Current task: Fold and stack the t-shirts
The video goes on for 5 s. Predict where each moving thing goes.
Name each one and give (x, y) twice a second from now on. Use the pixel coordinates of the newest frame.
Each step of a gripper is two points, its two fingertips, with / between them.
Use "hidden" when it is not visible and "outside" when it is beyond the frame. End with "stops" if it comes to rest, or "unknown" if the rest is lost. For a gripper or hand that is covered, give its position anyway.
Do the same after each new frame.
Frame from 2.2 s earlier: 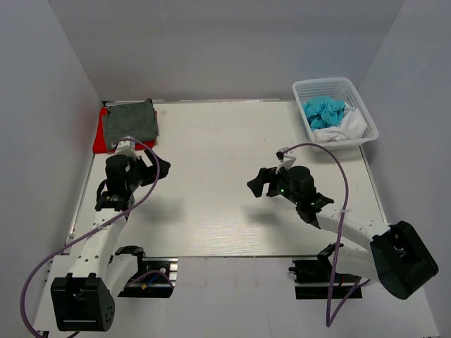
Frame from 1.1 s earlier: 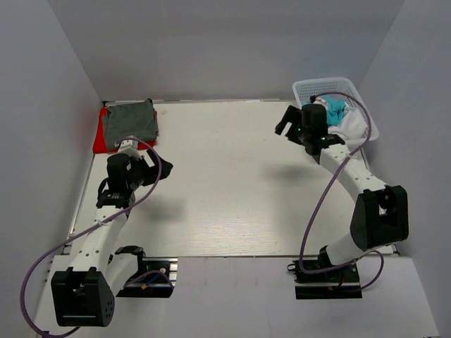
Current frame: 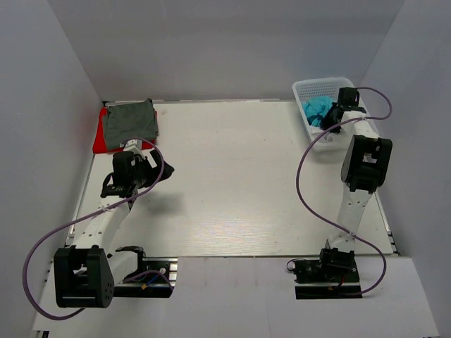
white t-shirt: (342, 127) (339, 123) (342, 110) (336, 97) (294, 128) (252, 201) stops
turquoise t-shirt: (322, 111) (327, 99) (340, 71) (339, 46) (288, 81) (238, 165) (238, 165) (241, 145) (252, 113) (338, 77) (335, 111)
robot's left gripper: (155, 176)/(173, 168) (153, 174)/(171, 167) (153, 173)/(171, 166) (152, 172)/(171, 166) (152, 170)/(170, 162) (156, 170)/(172, 162) (155, 172)/(172, 163) (152, 178)/(169, 168) (149, 179)/(167, 169) (154, 178)/(172, 170) (173, 194)/(189, 188)
robot's right gripper: (322, 127)/(324, 129) (328, 113)/(328, 113) (353, 66)/(353, 66) (355, 35)/(355, 35) (290, 82)/(291, 82) (250, 177)/(266, 171) (245, 148)/(264, 141) (241, 163)/(244, 162) (255, 96)/(258, 96) (352, 56)/(356, 57) (324, 109)/(345, 113)

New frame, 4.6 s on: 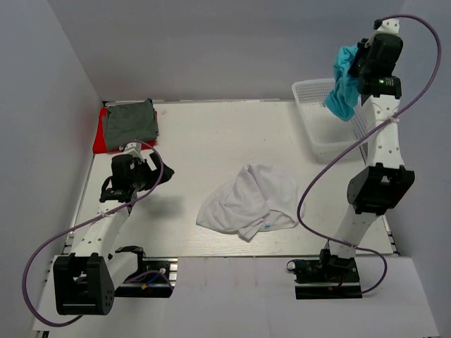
white t-shirt: (252, 201) (252, 201) (252, 201) (252, 201) (247, 169) (229, 109) (207, 111) (201, 141) (201, 141) (202, 148) (204, 156)
turquoise t-shirt: (345, 83) (333, 117) (330, 124) stops
robot's left gripper: (155, 178)/(173, 171) (177, 196)/(194, 191) (198, 214)/(211, 214) (206, 220)/(206, 220) (209, 166)/(209, 166) (161, 43)/(161, 43) (133, 171)/(153, 155) (133, 168)/(153, 150) (167, 168)/(186, 159) (171, 191)/(190, 183) (175, 176)/(196, 168)
robot's right gripper: (353, 62)/(356, 63) (322, 116)/(342, 120) (286, 154)/(308, 157) (290, 211)/(311, 219) (287, 187)/(287, 187) (284, 43)/(284, 43) (278, 128)/(294, 130) (269, 131)/(289, 132) (239, 149)/(256, 149) (254, 174)/(272, 175) (243, 158)/(261, 157)

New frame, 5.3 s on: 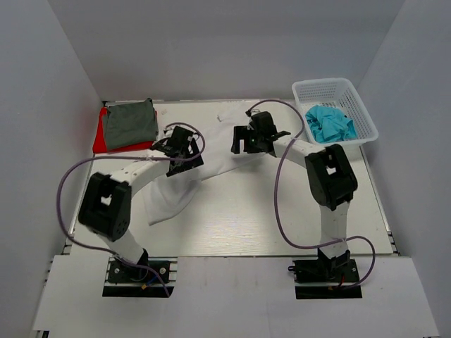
white t-shirt: (204, 156) (216, 176) (217, 189) (217, 189) (217, 189) (217, 188) (220, 154) (231, 137) (245, 150) (240, 181) (227, 204)
robot's left gripper: (177, 171)/(198, 164) (184, 198)/(204, 192) (175, 167)/(197, 159) (174, 166)/(182, 163) (180, 166)/(180, 166) (174, 157)/(174, 157) (156, 131)/(156, 131) (122, 109)/(122, 109) (101, 121)/(101, 121) (159, 132)/(159, 132) (164, 152)/(183, 142)
robot's right gripper: (232, 150)/(249, 149) (248, 179)/(266, 178) (264, 158)/(285, 159) (279, 146)/(300, 150) (272, 138)/(290, 142) (279, 141)/(279, 141) (306, 94)/(306, 94) (357, 65)/(357, 65) (406, 68)/(406, 68) (309, 89)/(309, 89) (274, 126)/(293, 126)

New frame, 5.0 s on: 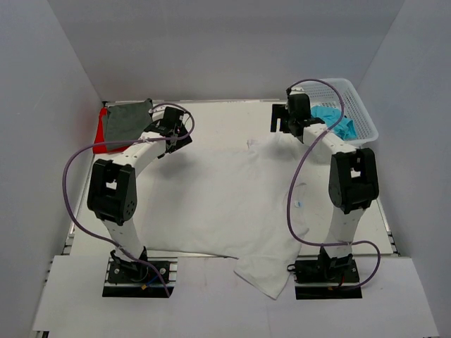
white t-shirt: (227, 204) (227, 204) (228, 196) (229, 174) (229, 169) (229, 169) (229, 169) (229, 169) (229, 169) (228, 167) (228, 161)
robot's left gripper: (164, 152)/(183, 142) (170, 160)/(189, 152) (171, 164)/(190, 157) (171, 147)/(189, 139) (157, 172)/(177, 161) (144, 226)/(160, 211) (152, 223)/(155, 220) (155, 220)/(155, 220) (156, 219)/(156, 219) (158, 210)/(158, 210) (158, 197)/(158, 197)
robot's right gripper: (274, 126)/(294, 126) (272, 145)/(293, 147) (272, 169)/(292, 171) (269, 135)/(287, 136) (266, 138)/(287, 137) (270, 166)/(290, 168) (278, 173)/(298, 177) (277, 226)/(297, 229) (282, 237)/(282, 237) (277, 211)/(277, 211) (276, 176)/(276, 176)

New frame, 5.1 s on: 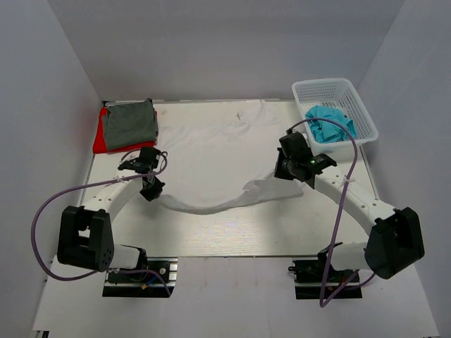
white t-shirt: (228, 160) (229, 156) (229, 154) (229, 154) (231, 165) (234, 188) (234, 189) (234, 189) (234, 189) (234, 194) (233, 201)
robot's left gripper: (156, 196)/(156, 196) (153, 184)/(153, 184) (144, 175)/(160, 160) (161, 180)/(178, 167) (165, 197)/(181, 183) (159, 196)/(177, 181) (152, 162)/(169, 150) (158, 160)/(163, 157) (162, 158)/(162, 158) (158, 162)/(158, 162) (157, 177)/(157, 177)
robot's right gripper: (277, 173)/(277, 173) (280, 157)/(280, 157) (265, 139)/(284, 143) (264, 161)/(283, 165) (270, 185)/(288, 191) (275, 188)/(295, 192) (266, 122)/(286, 126) (263, 123)/(282, 124) (268, 132)/(268, 132) (276, 140)/(276, 140) (286, 165)/(286, 165)

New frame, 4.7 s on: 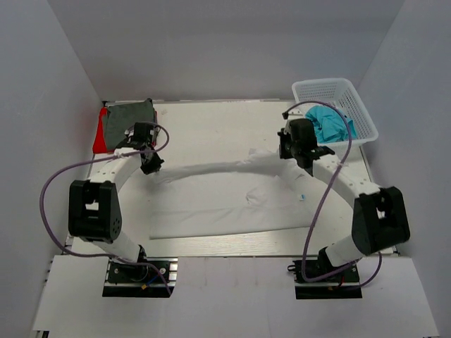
white t-shirt: (233, 197) (233, 204) (233, 207) stops
robot's left gripper: (157, 169)/(157, 169) (157, 189)/(157, 189) (141, 206)/(157, 187) (146, 194)/(164, 178) (148, 185)/(166, 170) (150, 186)/(168, 172) (151, 187)/(169, 174) (151, 188)/(169, 174) (155, 184)/(174, 171) (155, 174)/(174, 162) (161, 179)/(180, 168)
robot's right gripper: (281, 148)/(281, 148) (285, 184)/(287, 183) (272, 207)/(286, 207) (257, 188)/(270, 186) (249, 224)/(257, 218) (251, 190)/(267, 186) (253, 192)/(272, 190) (248, 221)/(264, 218) (248, 197)/(265, 193) (240, 213)/(254, 210) (257, 200)/(276, 200)

